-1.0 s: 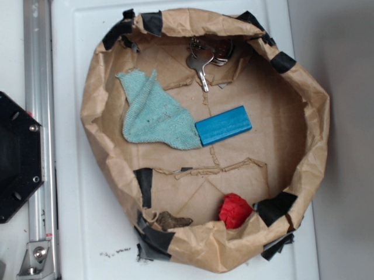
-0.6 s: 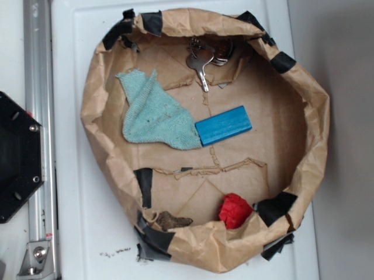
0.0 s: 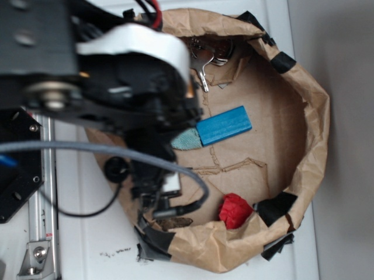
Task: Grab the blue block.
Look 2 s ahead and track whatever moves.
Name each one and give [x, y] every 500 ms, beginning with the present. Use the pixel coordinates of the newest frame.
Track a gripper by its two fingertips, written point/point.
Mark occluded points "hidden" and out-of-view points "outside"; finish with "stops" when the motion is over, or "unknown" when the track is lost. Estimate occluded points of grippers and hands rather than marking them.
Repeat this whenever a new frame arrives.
blue block: [223, 125] hidden [223, 125] [221, 122] [219, 118]
robot's right gripper: [158, 90]/[171, 161] [192, 104]/[207, 156] [216, 102]/[234, 148] [227, 100]/[241, 133] [222, 86]/[235, 129]

